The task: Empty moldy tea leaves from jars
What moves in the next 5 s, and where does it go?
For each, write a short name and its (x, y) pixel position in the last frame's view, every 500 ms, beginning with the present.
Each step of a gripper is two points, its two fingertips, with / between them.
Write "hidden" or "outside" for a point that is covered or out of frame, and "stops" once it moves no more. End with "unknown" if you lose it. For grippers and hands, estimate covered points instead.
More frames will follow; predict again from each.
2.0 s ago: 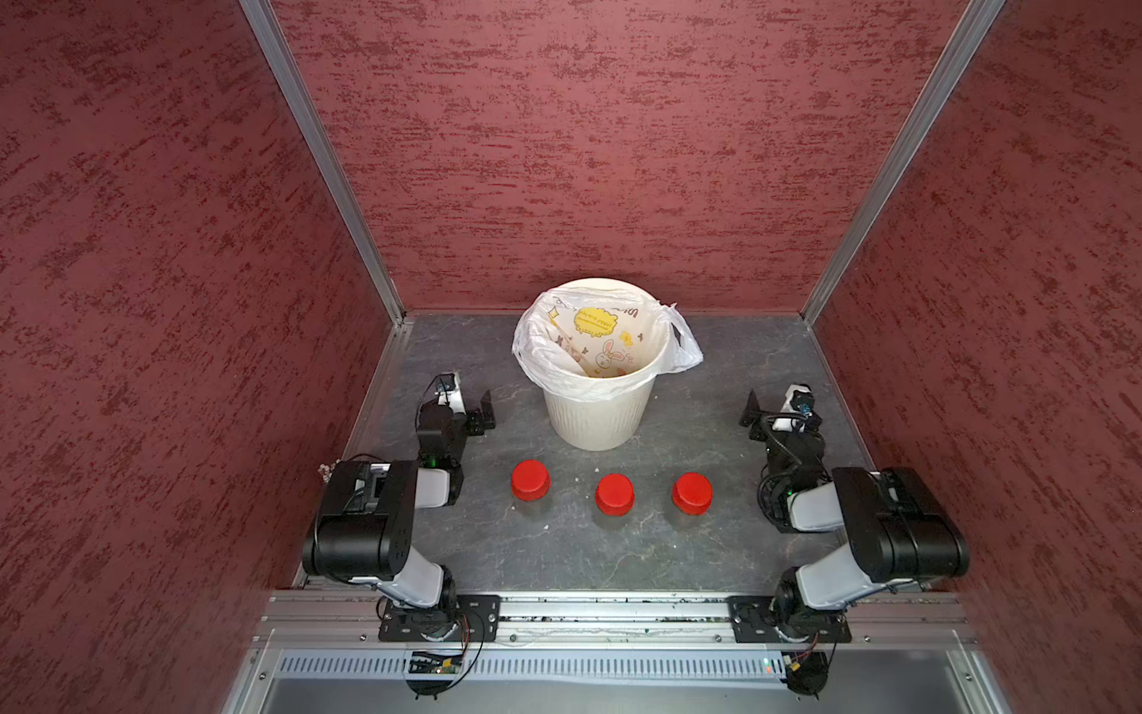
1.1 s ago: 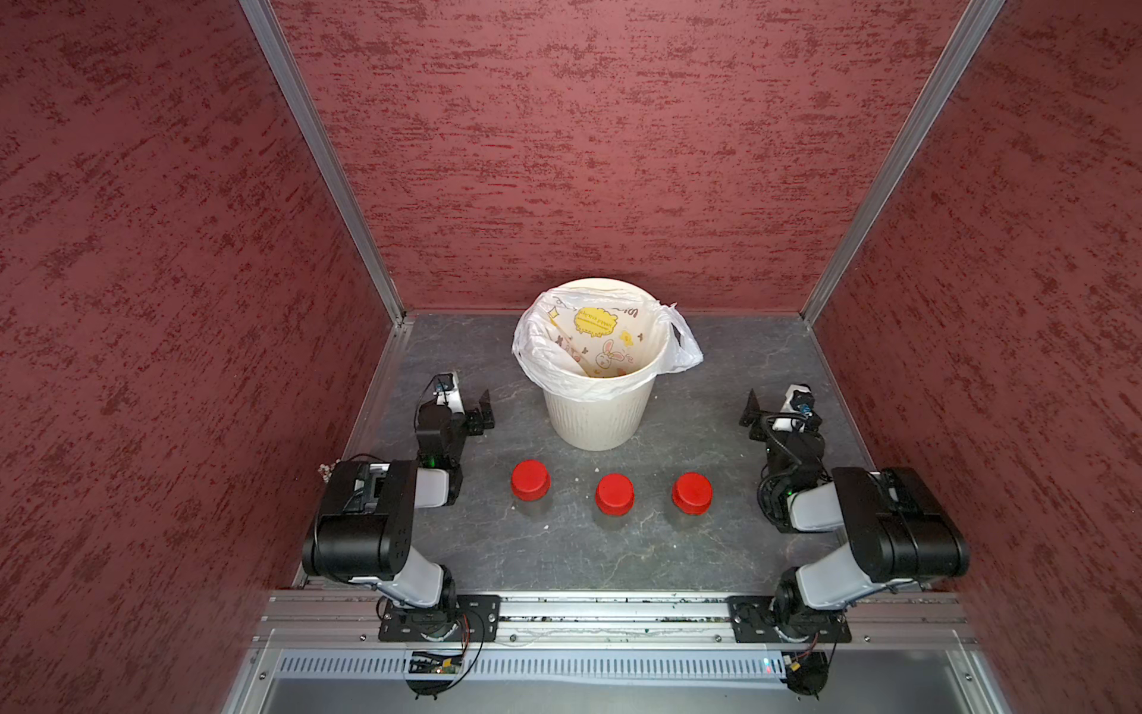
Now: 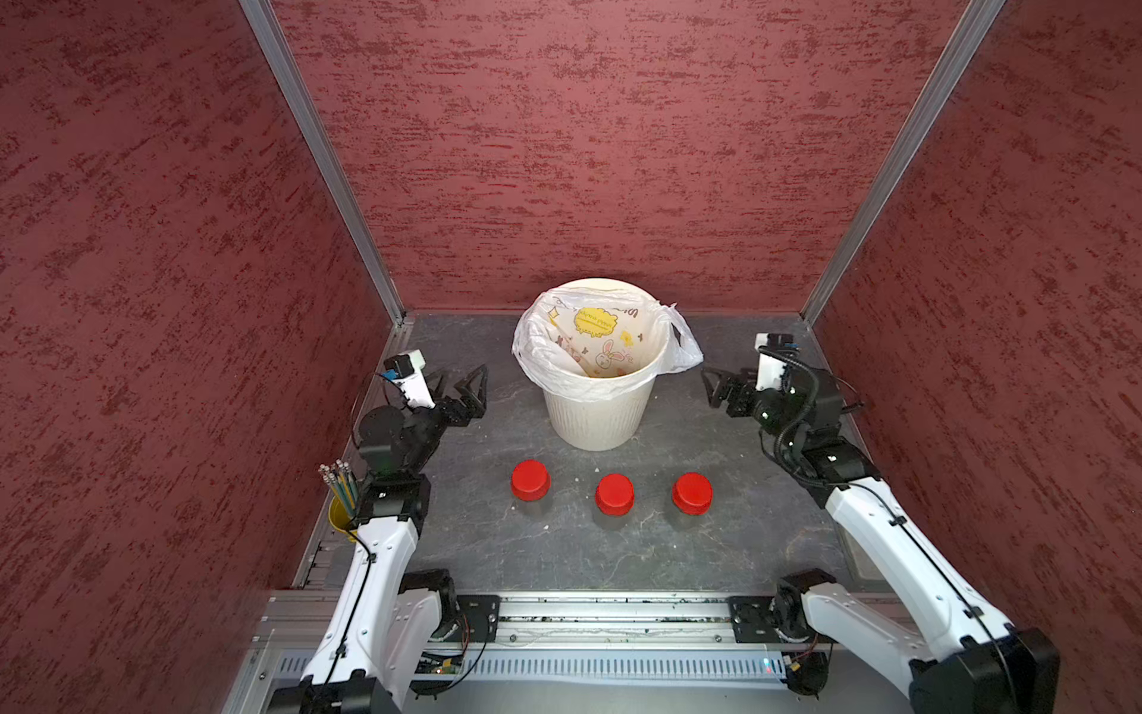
clear jar with tea leaves: (614, 507) (614, 507) (614, 507) (614, 507) (614, 507) (613, 504) (611, 498) (611, 476) (612, 430) (589, 426) (573, 432)
red jar lid: (614, 493) (614, 493) (614, 493) (614, 493) (614, 493) (613, 489) (613, 482) (615, 459) (621, 411) (607, 409) (594, 411)
robot's left gripper: (447, 369)/(485, 367) (459, 372)/(494, 371) (459, 371)/(494, 371) (459, 371)/(494, 371) (459, 371)/(494, 372) (459, 371)/(494, 372) (462, 369)/(497, 372) (505, 375)/(530, 393) (538, 386)/(562, 421) (560, 403)/(583, 448) (567, 407)/(588, 455)
robot's right gripper: (701, 369)/(738, 370) (641, 439)/(679, 425) (609, 482)/(644, 458) (595, 494)/(628, 469) (595, 501)/(628, 476) (596, 500)/(623, 480) (597, 499)/(623, 480) (588, 462)/(617, 443) (602, 420)/(631, 400) (589, 416)/(613, 393) (572, 429)/(591, 402)

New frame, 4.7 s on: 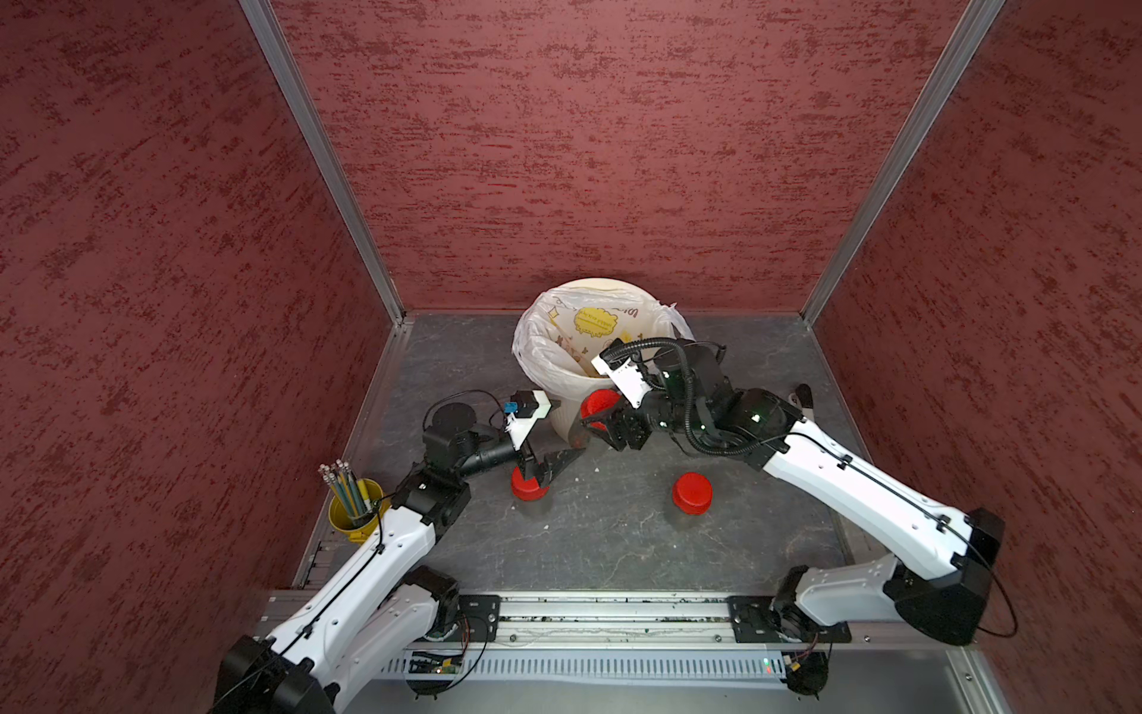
clear jar with tea leaves: (580, 425) (569, 436) (561, 443) stops
red jar lid: (601, 409) (589, 412) (581, 413) stops
robot's right gripper: (582, 423)/(604, 397) (568, 431)/(585, 404) (563, 428)/(579, 401) (562, 425)/(579, 398) (561, 421)/(586, 386) (567, 420)/(590, 386) (568, 419)/(591, 386) (567, 422)/(590, 388) (568, 428)/(587, 397) stops

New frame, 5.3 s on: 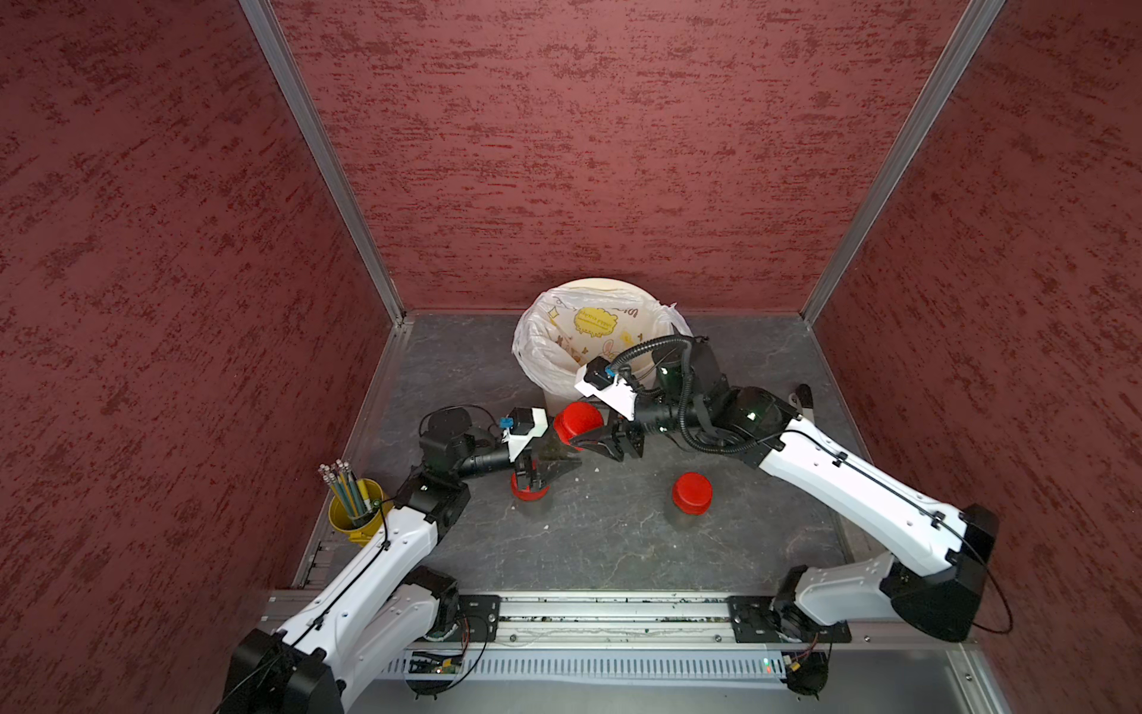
robot's right gripper: (571, 439)/(580, 405) (568, 427)/(587, 377) (565, 435)/(591, 399) (561, 432)/(587, 399) (565, 428)/(584, 400) (570, 441)/(581, 400) (567, 428)/(592, 382) (564, 425)/(593, 387) (565, 425)/(588, 396) stops

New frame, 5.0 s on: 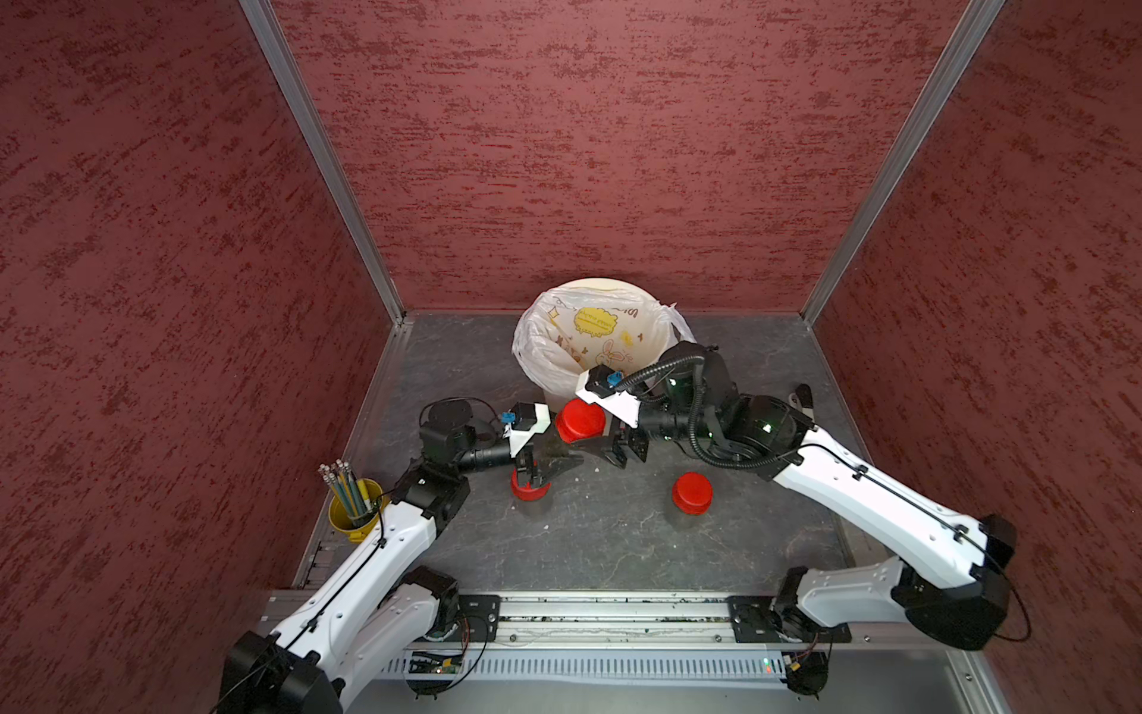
robot's right gripper: (573, 444)/(585, 398) (574, 443)/(598, 392) (562, 430)/(597, 395) (564, 426)/(588, 400) (567, 431)/(584, 398) (571, 436)/(594, 385) (568, 419)/(602, 382) (561, 423)/(591, 393) (564, 424)/(588, 399) (565, 429)/(585, 398) (572, 436)/(581, 397)

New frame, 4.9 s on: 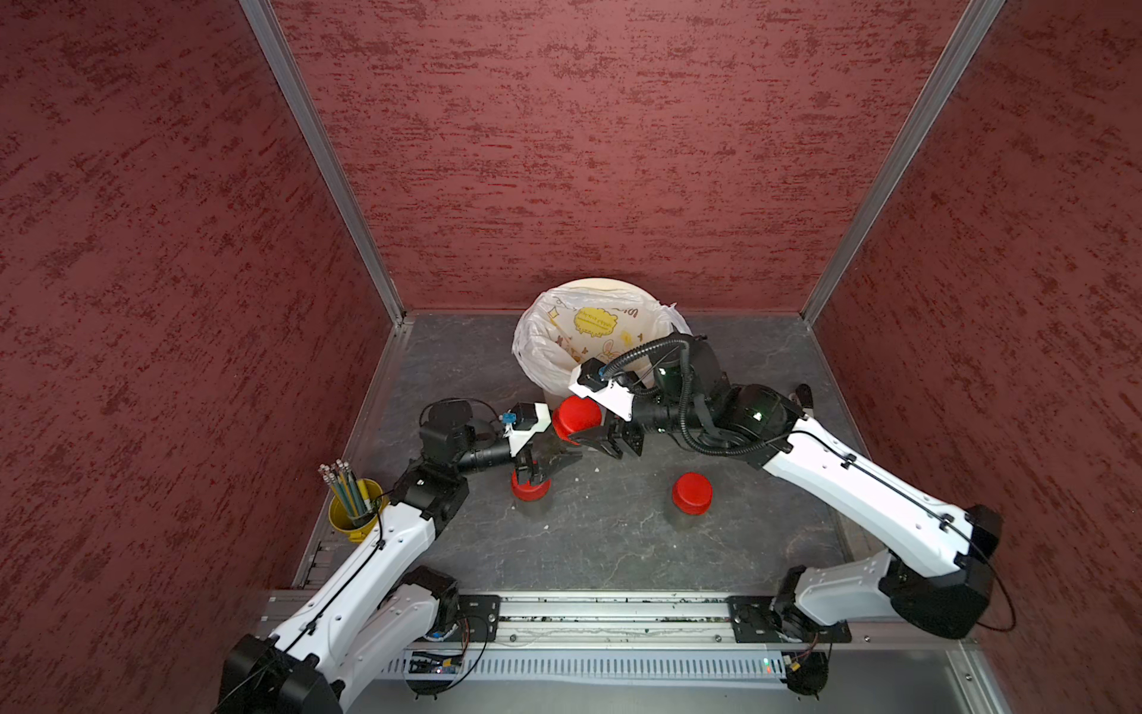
clear jar with tea leaves: (557, 446) (557, 448) (557, 448) (557, 448) (557, 448) (558, 448) (560, 445) (559, 439) (556, 433) (554, 426) (552, 417)
red jar lid: (578, 419) (578, 421) (578, 419) (577, 418) (576, 418) (583, 415) (605, 386) (709, 307) hidden (705, 387) (698, 393)
robot's left gripper: (571, 418)/(581, 456) (572, 421)/(581, 458) (572, 421)/(581, 458) (572, 420)/(581, 458) (572, 420)/(581, 458) (573, 421)/(582, 460) (571, 421)/(580, 458) (569, 417)/(578, 454) (563, 409)/(575, 447) (560, 403)/(573, 440) (557, 393)/(572, 430)
robot's right gripper: (571, 435)/(581, 397) (570, 435)/(587, 379) (564, 440)/(595, 397) (560, 431)/(587, 399) (562, 429)/(584, 401) (568, 433)/(588, 401) (578, 420)/(599, 386) (692, 300)/(728, 292) (713, 346)/(742, 349) (692, 371)/(717, 375) (684, 383)/(708, 387)

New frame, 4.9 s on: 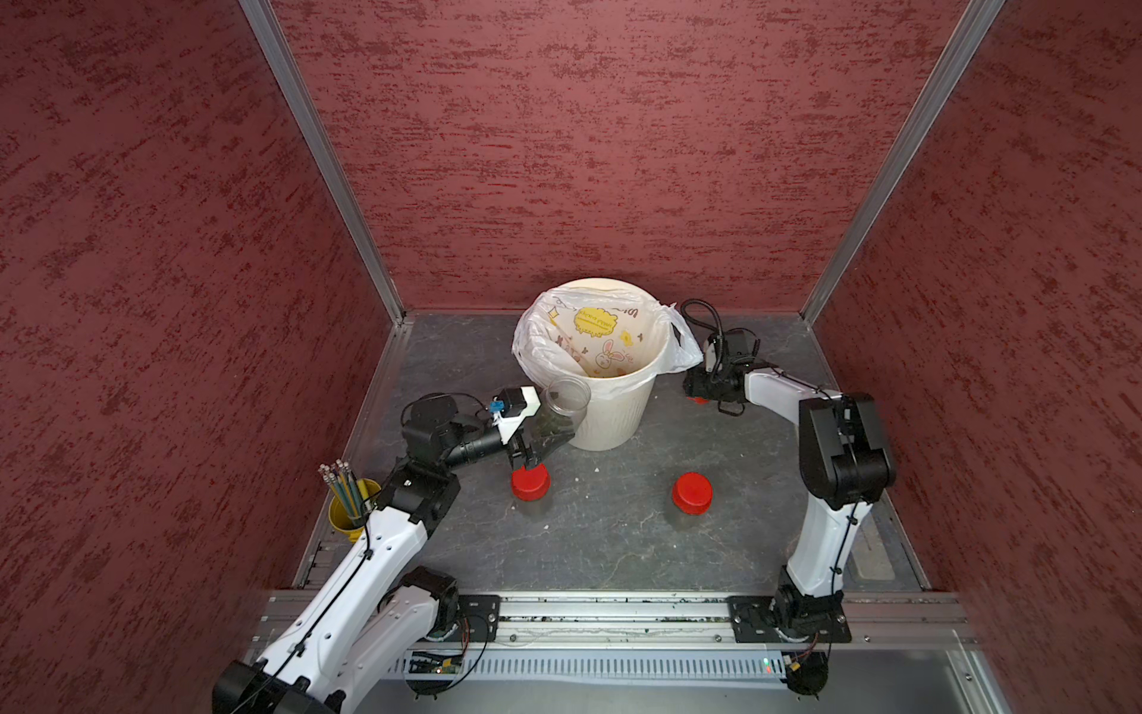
clear jar with tea leaves: (553, 419) (549, 407) (540, 374) (533, 330) (550, 313) (565, 305) (575, 309) (584, 315) (589, 325) stops
robot's left gripper: (558, 396)/(573, 433) (553, 387)/(569, 422) (539, 362)/(558, 398) (516, 308)/(538, 342) (527, 296)/(541, 332) (544, 284)/(545, 320) (559, 278)/(549, 310) (562, 284)/(549, 315) (569, 294)/(554, 325) (574, 295)/(558, 326) (572, 285)/(556, 318)
robot's right gripper: (685, 384)/(709, 388) (681, 385)/(709, 389) (682, 377)/(718, 384) (698, 342)/(734, 352) (702, 338)/(739, 348) stops

